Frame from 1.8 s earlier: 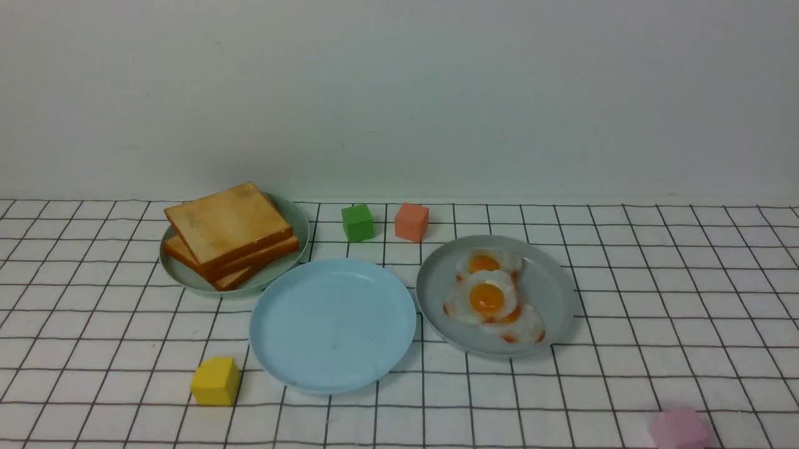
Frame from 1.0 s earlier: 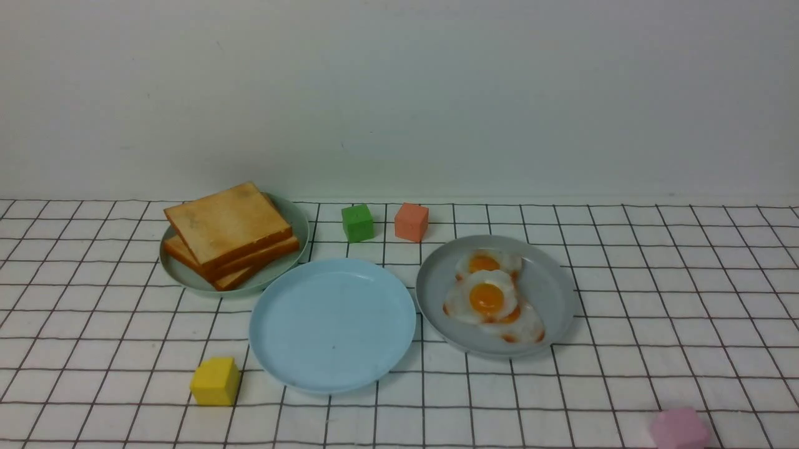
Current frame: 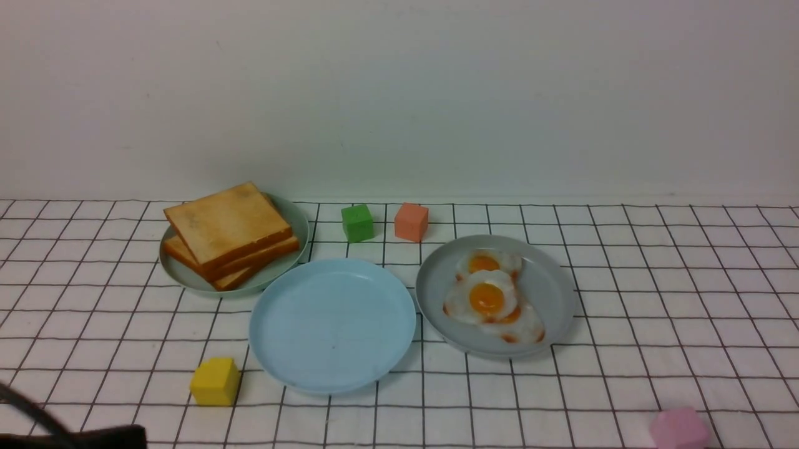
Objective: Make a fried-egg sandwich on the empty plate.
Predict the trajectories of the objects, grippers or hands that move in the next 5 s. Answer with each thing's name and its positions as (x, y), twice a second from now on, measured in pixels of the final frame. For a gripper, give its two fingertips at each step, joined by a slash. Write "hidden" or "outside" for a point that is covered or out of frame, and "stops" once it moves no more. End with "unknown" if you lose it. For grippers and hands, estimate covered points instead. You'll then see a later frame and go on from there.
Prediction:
toast slice: (228, 227) (228, 227) (228, 227) (228, 227) (228, 227) (228, 227) (234, 223) (262, 235) (327, 316) (333, 323) (340, 331)
robot's left gripper: (131, 440)/(131, 440) (216, 440)/(217, 440) (257, 385)/(258, 386) (236, 244)/(237, 244) (236, 202)/(256, 214) (247, 226)/(272, 247) (258, 233)/(259, 234) (327, 254)/(329, 255) (358, 309)/(364, 317) (378, 234)/(407, 256) (257, 306)/(257, 306)
robot's right gripper: outside outside outside outside outside outside outside (798, 354)/outside (797, 367)/outside (724, 334)/(729, 332) (576, 292)/(581, 291)

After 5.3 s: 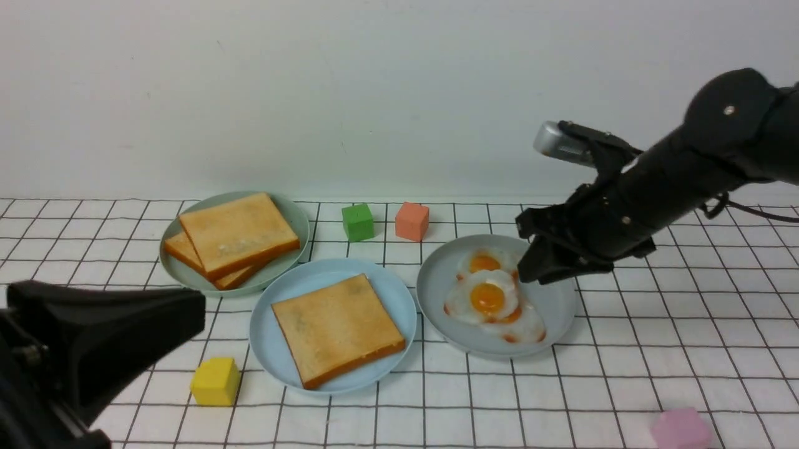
fried egg: (482, 297) (482, 297) (481, 298) (478, 298) (467, 291) (425, 276) (331, 310) (339, 328) stops
robot's left gripper: (199, 307)/(199, 307) (196, 301)/(196, 301) (196, 301)/(196, 301) (196, 295)/(196, 295) (196, 297)/(196, 297) (192, 294)/(192, 294) (206, 349)/(206, 349) (198, 351)/(198, 351) (251, 348)/(251, 348) (233, 242)/(233, 242) (250, 225)/(272, 248)
robot's right gripper: (519, 273)/(536, 275) (485, 284)/(515, 291) (496, 278)/(524, 288) (482, 276)/(509, 288) (489, 281)/(496, 284) (448, 238)/(454, 241) (351, 279)/(356, 282) (362, 294)/(386, 303) (565, 216)/(573, 215) (677, 277)/(679, 276) (661, 308)/(663, 306)

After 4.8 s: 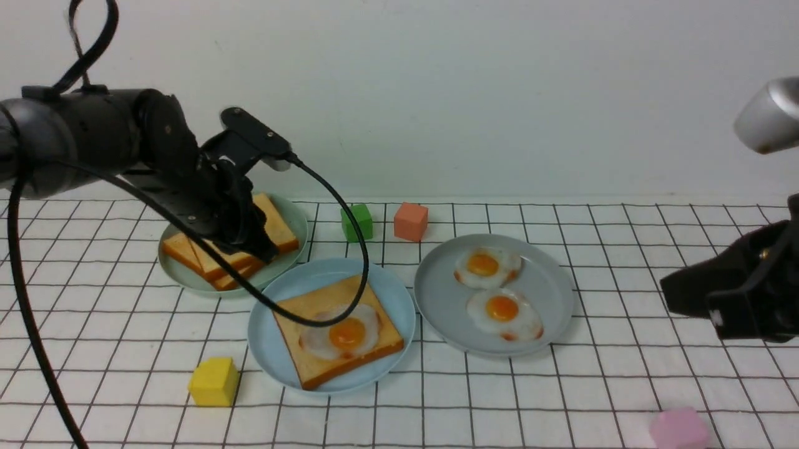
toast slice: (238, 236) (238, 236) (236, 236) (242, 221) (325, 308) (332, 312) stops
robot's left gripper: (249, 236)/(259, 245) (255, 228)/(281, 257) (266, 242)/(270, 246) (278, 212)/(282, 216) (361, 304)/(365, 310) (366, 320)/(368, 326) (357, 313)/(372, 341) (349, 201)/(374, 219) (117, 353)/(117, 353) outside outside
robot's right gripper: (669, 293)/(671, 292) (653, 317)/(656, 316) (641, 320)/(645, 318) (660, 316)/(665, 314) (712, 318)/(718, 315) (715, 330)/(721, 327) (715, 330)/(721, 326) (733, 343)/(741, 338) outside outside outside

